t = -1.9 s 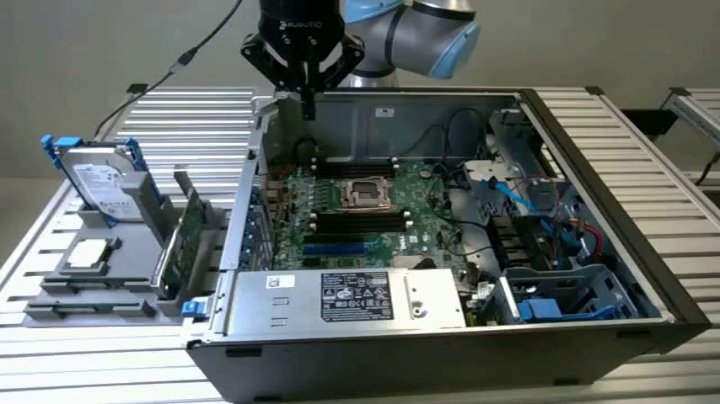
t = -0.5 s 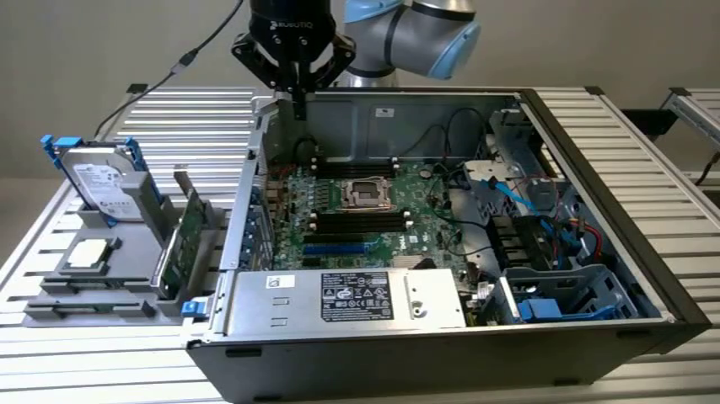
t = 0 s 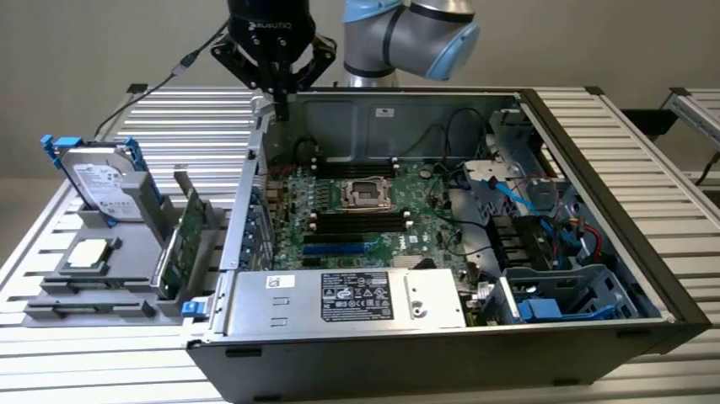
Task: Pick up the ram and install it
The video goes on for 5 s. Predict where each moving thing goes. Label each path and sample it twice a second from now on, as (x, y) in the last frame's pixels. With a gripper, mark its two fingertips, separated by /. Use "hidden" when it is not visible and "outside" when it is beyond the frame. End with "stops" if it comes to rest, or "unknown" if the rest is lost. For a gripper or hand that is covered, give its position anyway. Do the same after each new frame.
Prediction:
gripper: (283, 116)/(283, 116) (264, 118)/(263, 118) (244, 121)/(244, 121) (226, 126)/(226, 126) (213, 131)/(213, 131) (202, 136)/(201, 135) (192, 141)/(191, 141) (181, 148)/(180, 148) (169, 154)/(168, 153) (155, 160)/(155, 160) (143, 166)/(143, 166)

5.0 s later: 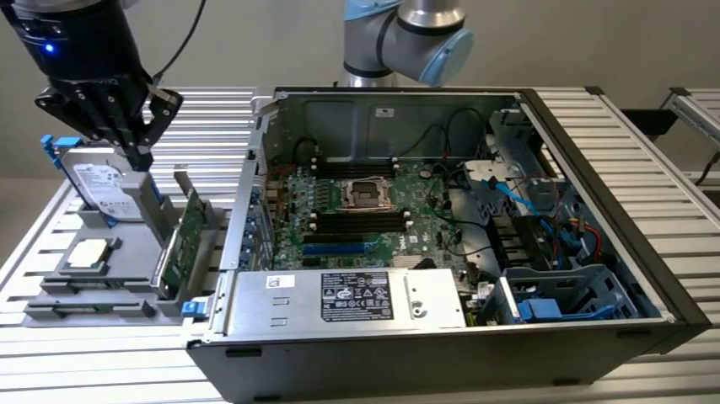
gripper: (143, 166)/(143, 166) (131, 172)/(131, 172) (121, 177)/(121, 177) (116, 182)/(116, 182) (112, 185)/(112, 185) (106, 187)/(105, 187) (101, 189)/(100, 189) (96, 191)/(95, 191) (85, 194)/(85, 194) (73, 201)/(72, 201) (65, 207)/(64, 207)

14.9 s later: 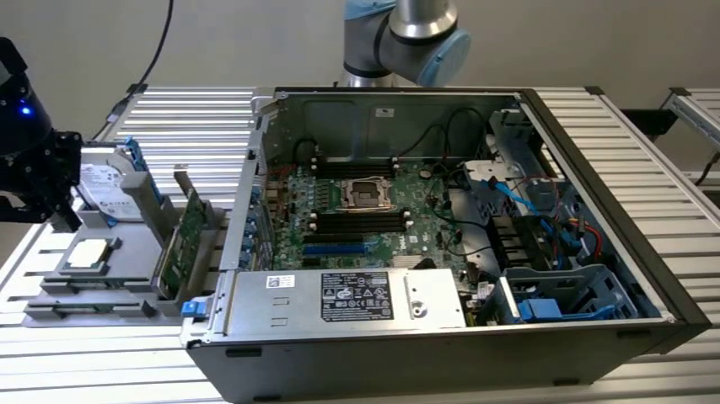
gripper: (68, 229)/(68, 230) (72, 225)/(64, 235) (71, 230)/(60, 244) (71, 239)/(60, 253) (71, 248)/(60, 263) (71, 257)/(61, 272) (72, 265)/(62, 280) (72, 273)/(64, 288) (72, 279)/(64, 294) (70, 283)/(63, 298) (73, 287)/(66, 303)

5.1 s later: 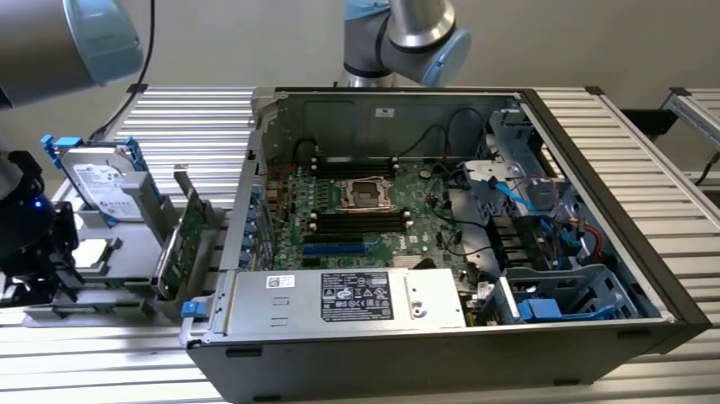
gripper: (73, 288)/(67, 303) (77, 292)/(71, 307) (81, 296)/(75, 311) (84, 299)/(79, 314) (88, 302)/(83, 317) (93, 304)/(87, 318) (95, 303)/(90, 318) (96, 304)/(91, 318) (96, 304)/(91, 318) (94, 309)/(93, 313) (94, 309)/(93, 312)

